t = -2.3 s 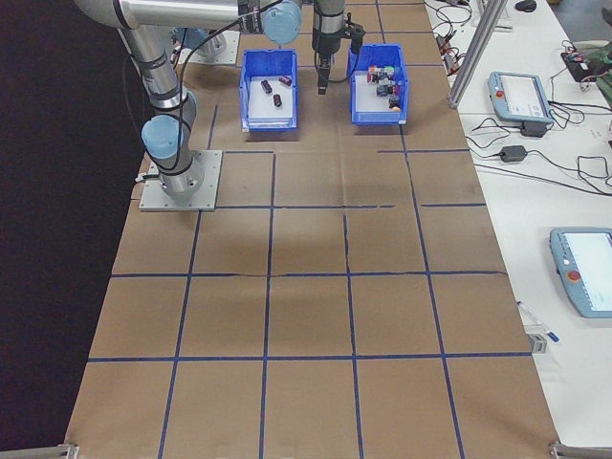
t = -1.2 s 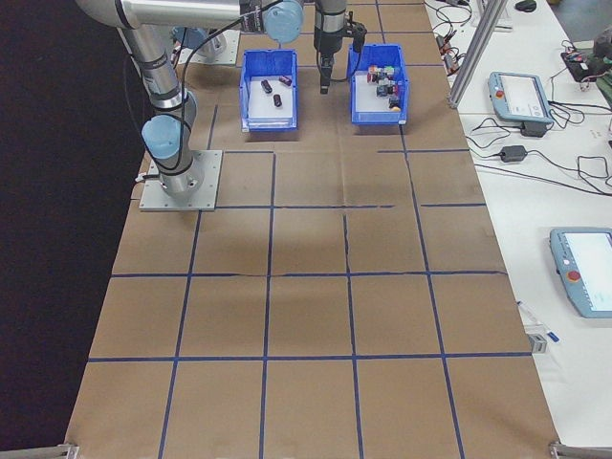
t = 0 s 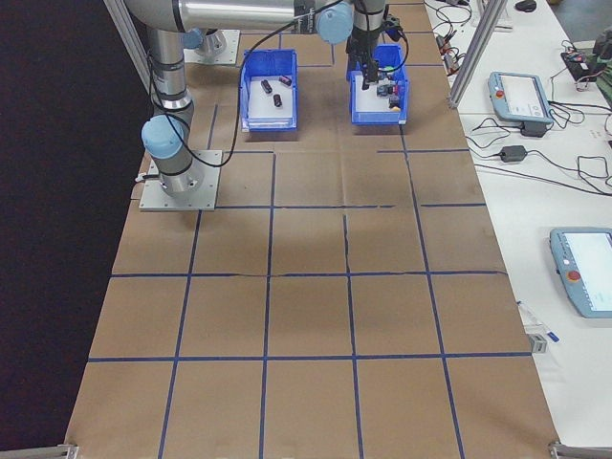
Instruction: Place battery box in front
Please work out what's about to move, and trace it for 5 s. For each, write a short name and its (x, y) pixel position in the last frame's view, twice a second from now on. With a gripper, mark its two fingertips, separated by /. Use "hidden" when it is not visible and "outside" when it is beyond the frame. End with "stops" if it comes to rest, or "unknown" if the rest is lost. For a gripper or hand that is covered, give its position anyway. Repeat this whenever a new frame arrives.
blue bin with dark batteries: (269, 90) (269, 90) (269, 90) (269, 90) (269, 90) (269, 90) (268, 90) (269, 88) (274, 83) (281, 77) (287, 71)
blue bin with colored push buttons: (378, 84) (378, 84) (378, 84) (378, 84) (378, 84) (380, 85) (383, 85) (385, 86) (386, 86) (389, 84) (392, 82)
right gripper: (366, 88)/(350, 77) (386, 71)/(361, 62) (389, 55)/(359, 52) (374, 55)/(345, 54) (357, 61)/(330, 61) (359, 68)/(333, 68) (363, 73)/(337, 73) (366, 73)/(340, 74) (367, 73)/(345, 74) (369, 71)/(355, 71) (370, 68)/(364, 68)
left gripper: outside (243, 34)/(268, 38) (234, 42)/(258, 44) (229, 55)/(254, 56) (229, 67)/(254, 67) (230, 72)/(254, 72) (232, 76)/(253, 76) (241, 74)/(250, 74) (252, 64)/(257, 64) (259, 58)/(263, 58) (265, 51)/(270, 51)

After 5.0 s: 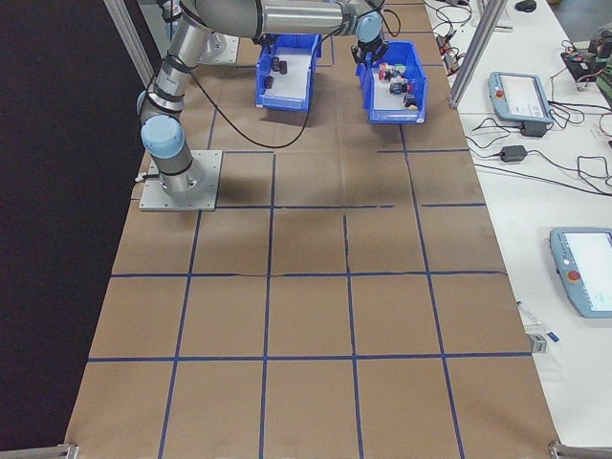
blue bin with dark batteries: (288, 71) (294, 64) (310, 48) (338, 42) (364, 52) (375, 69) (381, 85) (383, 92) stops
blue bin with colored push buttons: (392, 82) (407, 93) (410, 117) (394, 140) (368, 156) (346, 159) (327, 160) (313, 149) (303, 134) (292, 118) (290, 110)
right gripper: (370, 68)/(365, 68) (384, 75)/(379, 75) (385, 98)/(380, 98) (369, 119)/(364, 119) (342, 135)/(338, 135) (320, 139)/(315, 139) (300, 139)/(295, 139) (287, 130)/(282, 130) (276, 114)/(271, 114) (265, 99)/(261, 99) (264, 92)/(259, 92)
left gripper: (266, 51)/(271, 51) (273, 43)/(278, 43) (289, 27)/(294, 27) (315, 20)/(319, 20) (339, 30)/(344, 30) (350, 48)/(354, 48) (355, 65)/(360, 65) (351, 60)/(359, 62) (342, 45)/(357, 48) (333, 29)/(354, 35) outside

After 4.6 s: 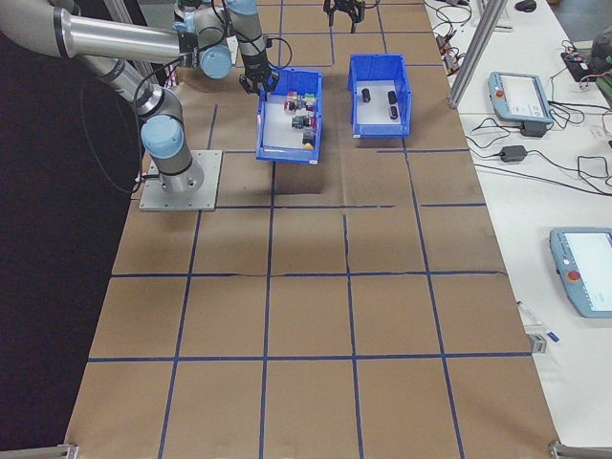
blue bin with colored push buttons: (290, 115) (290, 109) stops
right gripper: (263, 96)/(258, 96) (264, 92)/(259, 91) (265, 87)/(260, 87) (269, 84)/(261, 83) (276, 80)/(260, 81) (283, 77)/(259, 79) (300, 77)/(275, 76) (319, 78)/(295, 72) (326, 84)/(311, 75) (330, 91)/(326, 79) (331, 93)/(330, 80)

